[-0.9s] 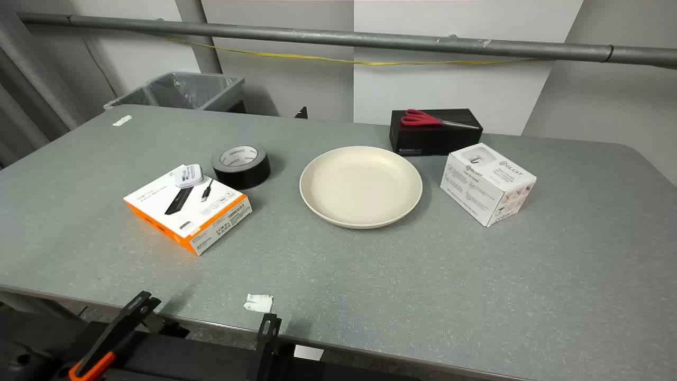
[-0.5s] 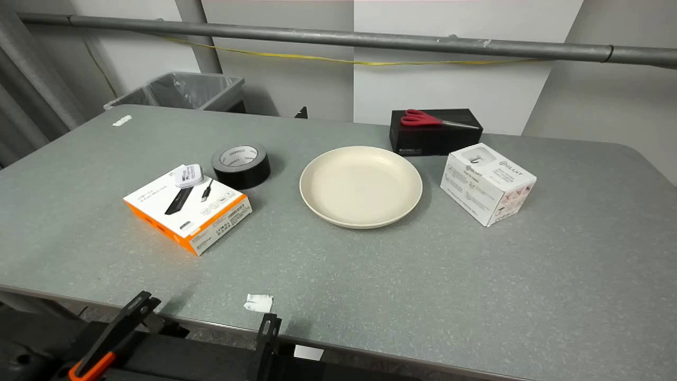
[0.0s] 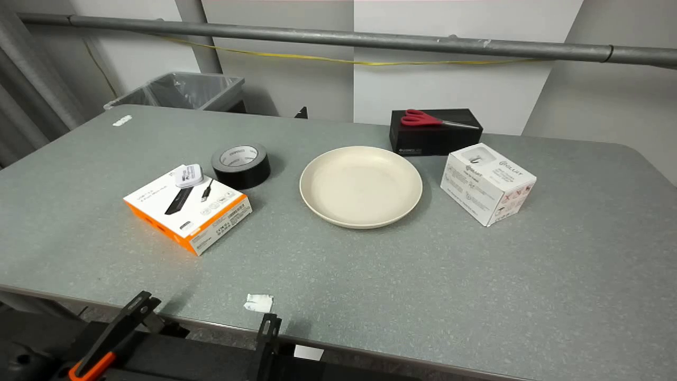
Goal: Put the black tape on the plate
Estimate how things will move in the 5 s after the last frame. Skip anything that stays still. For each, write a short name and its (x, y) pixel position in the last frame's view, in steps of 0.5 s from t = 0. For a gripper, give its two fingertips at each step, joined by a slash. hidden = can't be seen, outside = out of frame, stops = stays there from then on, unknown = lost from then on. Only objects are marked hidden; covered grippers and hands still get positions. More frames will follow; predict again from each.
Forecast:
black tape roll: (241, 166) (241, 166) (241, 166) (241, 166) (241, 166) (243, 165) (241, 160) (297, 132) (336, 149) (350, 172) (350, 179)
black robot gripper: outside (172, 36)/(234, 38) (176, 43)/(236, 45) (209, 109)/(254, 115) (234, 145)/(270, 150) (250, 157)/(273, 162) (254, 160)/(263, 164) (308, 133)/(317, 138) (347, 151)/(356, 158) (361, 175)/(372, 183) (362, 176)/(385, 190)

